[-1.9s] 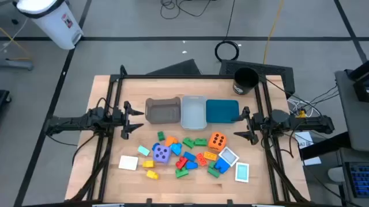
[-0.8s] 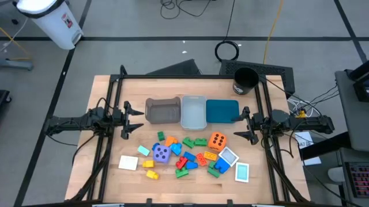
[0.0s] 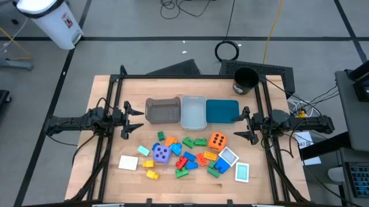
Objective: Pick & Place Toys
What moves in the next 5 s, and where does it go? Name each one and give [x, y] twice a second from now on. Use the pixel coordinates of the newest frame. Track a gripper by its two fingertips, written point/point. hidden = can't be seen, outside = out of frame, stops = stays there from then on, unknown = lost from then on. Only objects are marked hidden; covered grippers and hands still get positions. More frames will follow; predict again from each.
robot's right gripper: [232, 134]/[230, 122] [232, 134]/[230, 122] [232, 134]/[230, 122] [232, 134]/[230, 122] [232, 134]/[230, 122] [232, 134]/[230, 122] [232, 133]/[230, 122] [232, 125]/[230, 117] [236, 115]/[234, 109] [222, 146]/[220, 134] [219, 148]/[220, 138]

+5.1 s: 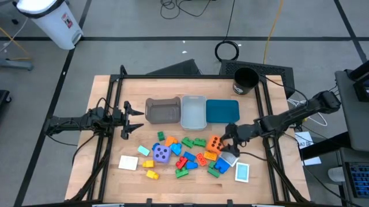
orange die: [215, 144] [215, 145] [214, 147] [212, 149] [213, 147] [214, 130] [221, 116] [227, 103] [223, 105] [219, 108] [216, 109]
robot's right gripper: [220, 151]/[221, 141] [222, 148]/[221, 138] [216, 147]/[218, 138] [215, 148]/[216, 142] [216, 146]/[216, 141] [219, 131]/[219, 124] [229, 109]/[233, 104] [228, 106]/[231, 100] [228, 108]/[231, 102] [219, 112]/[220, 106] [216, 114]/[216, 108]

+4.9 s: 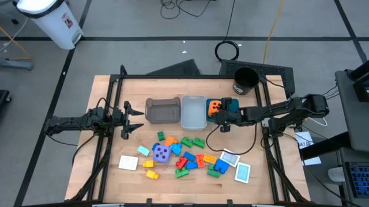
robot's right gripper: [216, 114]/[217, 107] [215, 116]/[216, 108] [212, 119]/[212, 109] [214, 116]/[217, 107] [229, 129]/[229, 123] [231, 129]/[232, 123] [230, 123]/[230, 122] [230, 121]/[230, 121] [229, 122]/[229, 120] [223, 123]/[224, 117] [218, 135]/[217, 124]

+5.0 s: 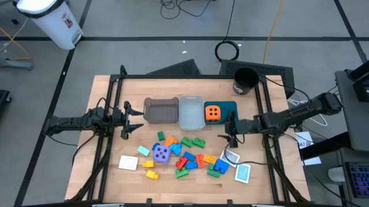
robot's left gripper: [145, 114]/[144, 124] [145, 114]/[144, 124] [145, 114]/[144, 124] [145, 114]/[144, 124] [145, 114]/[144, 124] [144, 113]/[141, 121] [150, 130]/[149, 134] [154, 150]/[157, 154] [160, 154]/[159, 159] [173, 143]/[171, 150] [179, 143]/[180, 154]
robot's right gripper: [218, 135]/[217, 124] [221, 164]/[219, 152] [211, 173]/[207, 159] [227, 164]/[222, 150] [233, 152]/[229, 139] [229, 145]/[227, 132] stops

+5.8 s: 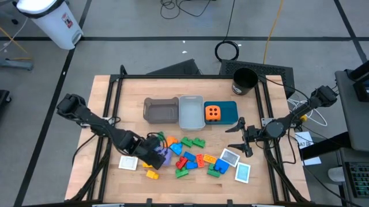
purple die: [163, 156] [166, 156] [168, 157] [171, 157] [174, 156] [176, 154] stops
robot's left gripper: [155, 154]/[163, 160] [159, 152]/[165, 157] [160, 153]/[163, 155] [164, 154]/[165, 156] [169, 153]/[170, 154] [171, 149]/[172, 150] [172, 149]/[173, 150] [172, 149]/[173, 150] [174, 149]/[174, 149] [177, 149]/[177, 150] [180, 149]/[181, 150]
robot's right gripper: [228, 145]/[225, 132] [228, 145]/[226, 132] [228, 145]/[226, 132] [228, 145]/[226, 132] [228, 145]/[226, 132] [219, 144]/[218, 132] [201, 151]/[200, 139] [186, 160]/[184, 145] [178, 159]/[176, 145] [178, 157]/[177, 149] [181, 157]/[179, 149]

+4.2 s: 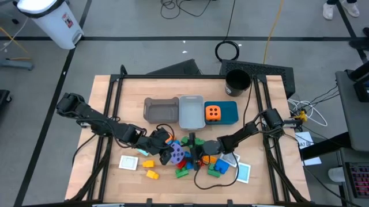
robot's left gripper: [174, 149]/[174, 149] [180, 150]/[181, 151] [179, 146]/[179, 147] [180, 140]/[181, 141] stops
robot's right gripper: [178, 157]/[177, 148] [178, 157]/[177, 149] [185, 155]/[183, 148] [188, 154]/[186, 147] [194, 154]/[191, 141] [188, 160]/[183, 145] [184, 161]/[177, 147] [186, 156]/[182, 148] [189, 159]/[186, 151] [193, 159]/[188, 147] [189, 159]/[184, 146]

